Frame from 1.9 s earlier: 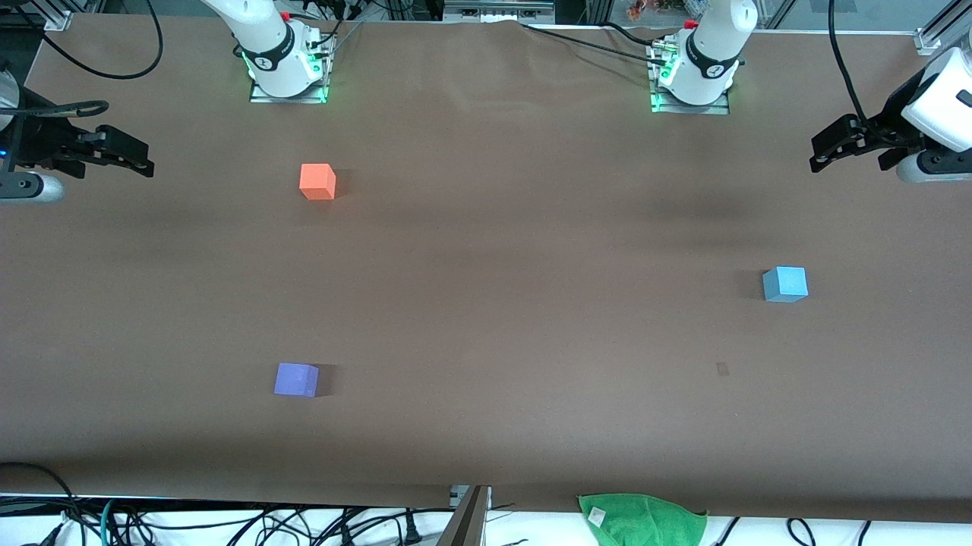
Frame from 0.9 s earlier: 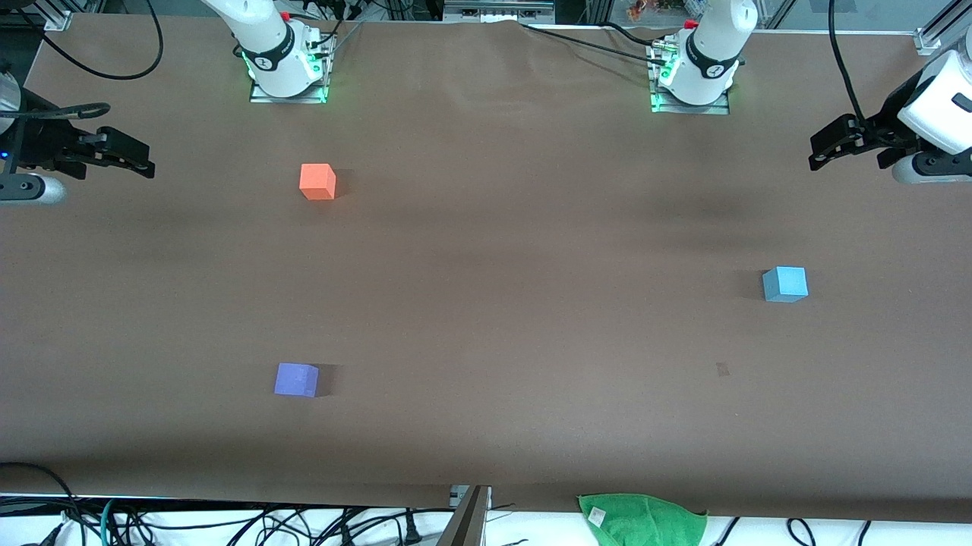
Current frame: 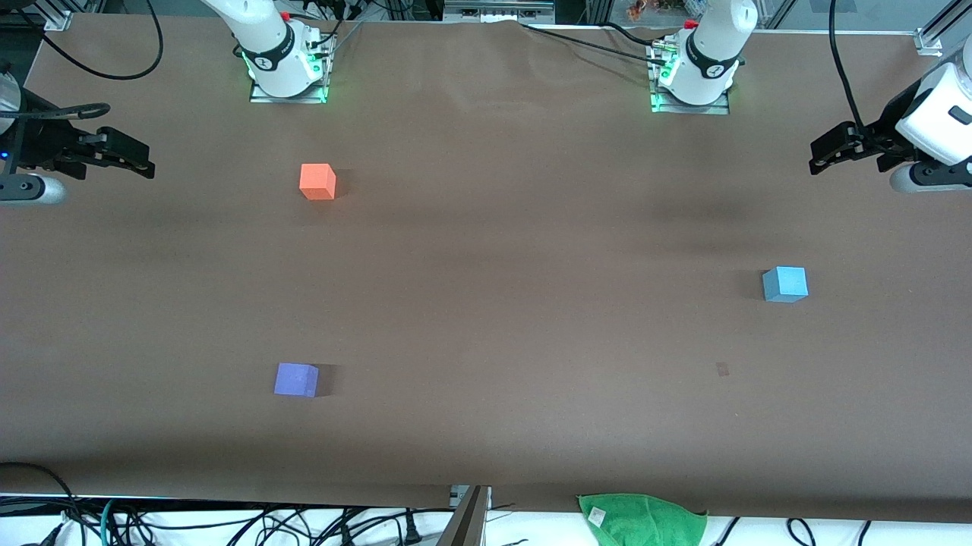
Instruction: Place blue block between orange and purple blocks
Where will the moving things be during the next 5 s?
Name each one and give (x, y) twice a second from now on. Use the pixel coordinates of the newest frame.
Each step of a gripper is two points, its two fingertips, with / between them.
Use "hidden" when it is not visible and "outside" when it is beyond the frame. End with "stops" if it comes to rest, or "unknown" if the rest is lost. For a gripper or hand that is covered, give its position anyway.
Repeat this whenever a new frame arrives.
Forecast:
light blue block: (785, 284) (785, 284) (785, 284) (785, 284) (785, 284) (785, 284) (785, 284) (781, 286) (752, 280) hidden hidden
robot's left gripper: (814, 168)/(877, 165) (813, 173)/(875, 169) (819, 198)/(880, 199) (810, 247)/(864, 255) (790, 268)/(836, 276) (775, 280)/(818, 288) (772, 280)/(813, 286) (771, 286)/(795, 288) (743, 277)/(769, 282) (618, 258)/(646, 262) (500, 266)/(524, 267)

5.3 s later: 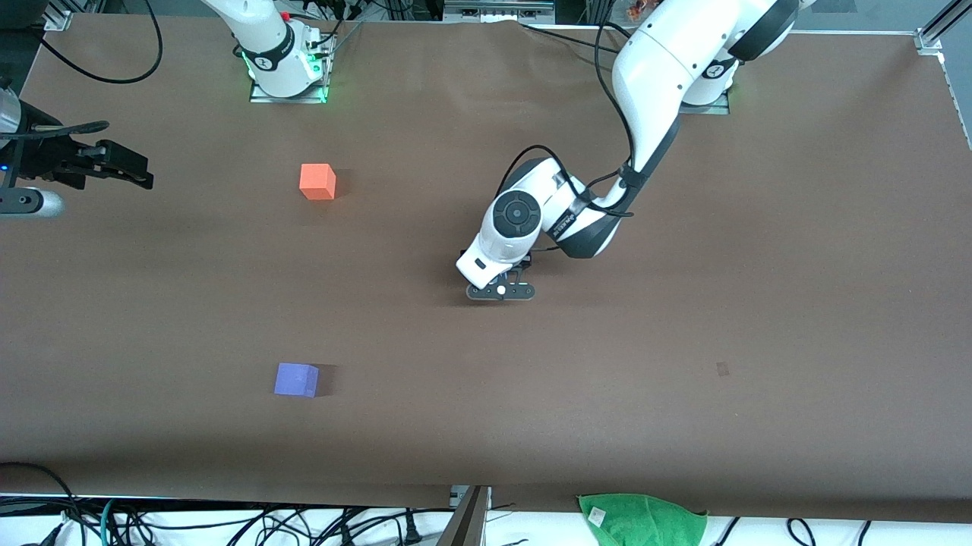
robot's left gripper: (478, 267)/(502, 268) (471, 272)/(510, 271) (517, 291)/(562, 285) (669, 306)/(721, 295) (795, 279)/(858, 275) (840, 206)/(905, 201) (850, 237)/(911, 232) (843, 246)/(903, 240) (822, 226)/(882, 222) (824, 215)/(884, 210) (830, 216)/(890, 211)
robot's right gripper: (86, 183)/(148, 183) (92, 196)/(153, 196) (122, 209)/(181, 206) (233, 227)/(290, 224) (336, 249)/(388, 252) (436, 265)/(481, 273) (464, 274)/(506, 280) (468, 278)/(508, 281) (468, 279)/(508, 282) (473, 277)/(510, 279) (479, 280)/(503, 282)

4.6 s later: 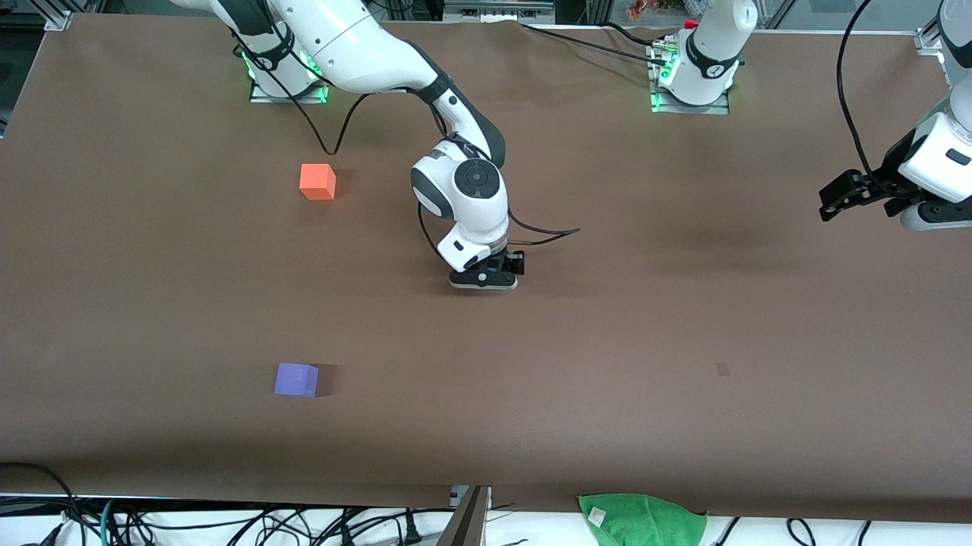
light blue block: hidden hidden hidden (358, 284) (316, 273) (300, 272) (302, 270) stops
robot's right gripper: (473, 277)/(509, 279) (479, 282)/(502, 283) (424, 294)/(450, 296) (342, 292)/(369, 293) (298, 281)/(324, 283) (284, 278)/(309, 280) (291, 273)/(314, 274) (293, 273)/(316, 274) (294, 273)/(316, 274) (294, 275)/(317, 276) (286, 274)/(323, 275)

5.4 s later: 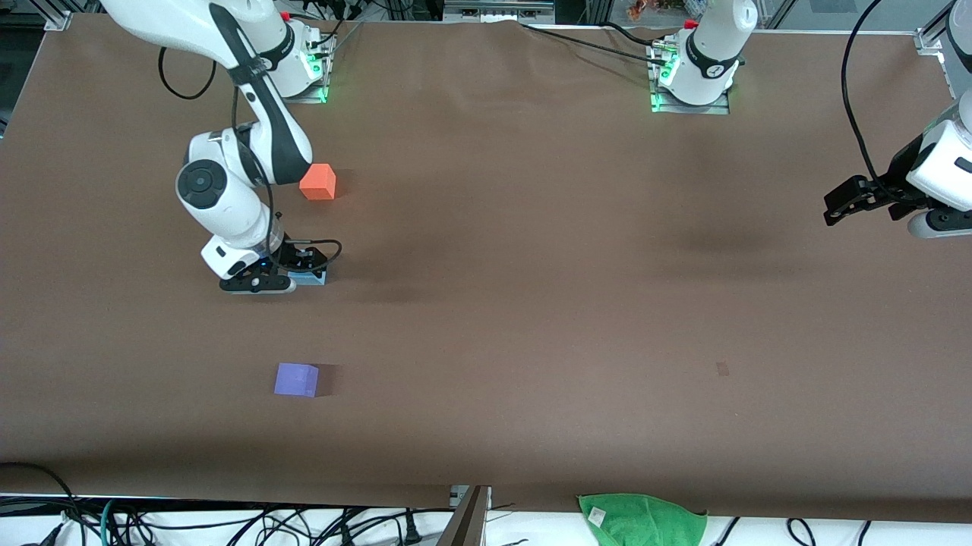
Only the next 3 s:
robot's right gripper: (275, 275)/(317, 275) (228, 259)/(276, 255) (177, 225)/(232, 221) (125, 181)/(185, 179) (108, 154)/(175, 150) (90, 147)/(158, 145) (91, 149)/(159, 148)

